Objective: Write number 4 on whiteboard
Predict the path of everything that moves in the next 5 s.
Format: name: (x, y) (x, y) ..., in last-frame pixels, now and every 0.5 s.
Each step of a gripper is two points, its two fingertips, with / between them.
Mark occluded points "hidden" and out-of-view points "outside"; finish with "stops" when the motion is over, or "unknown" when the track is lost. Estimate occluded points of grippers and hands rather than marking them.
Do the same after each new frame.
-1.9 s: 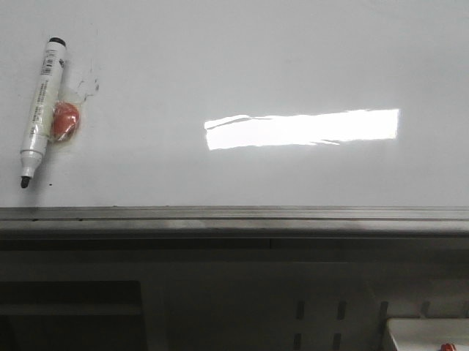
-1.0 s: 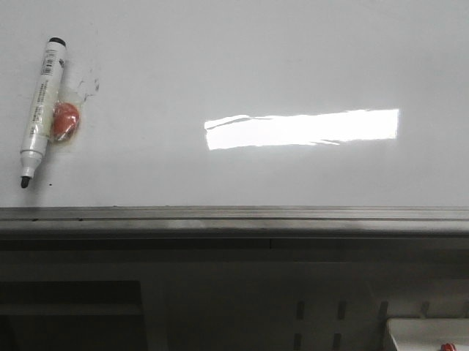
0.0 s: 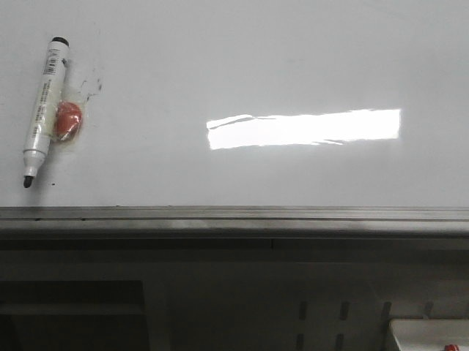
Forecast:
white marker with taped red magnet: (45, 113) (45, 113) (45, 113) (45, 113) (45, 113) (54, 110) (85, 81) (121, 45) (129, 66) (151, 42) (173, 25)
left gripper: outside outside outside outside (60, 136)/(22, 123) (61, 147)/(29, 136) (86, 128)/(57, 104) (117, 102)/(89, 60) (129, 119)/(104, 75) (101, 102)/(69, 59) (65, 74)/(26, 35)
right gripper: outside outside outside outside outside outside outside (182, 31)/(258, 37) (129, 42)/(186, 42) (166, 20)/(195, 20) (185, 10)/(212, 11)

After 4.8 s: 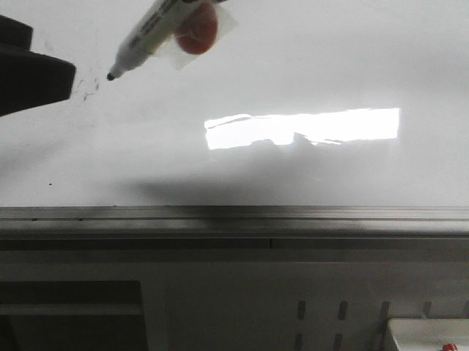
white marker with taped red magnet: (171, 15) (174, 41) (177, 66) (219, 69) (228, 49) (177, 47) (116, 60) (82, 56) (48, 53) (34, 117) (37, 118)
left gripper: (73, 82)/(31, 41) (54, 62)/(18, 25) (35, 42)/(5, 10) (28, 35)/(0, 4) (28, 35)/(0, 4) (59, 67)/(28, 26) (111, 120)/(75, 61) (87, 116)/(51, 82) (63, 111)/(28, 102) (47, 162)/(9, 117) (56, 126)/(10, 98)
right gripper: (187, 0)/(214, 0) (181, 26)/(208, 27) (176, 52)/(202, 54) (217, 54)/(242, 56) (228, 32)/(252, 35) (177, 25)/(206, 27) (117, 29)/(155, 31) outside outside outside outside

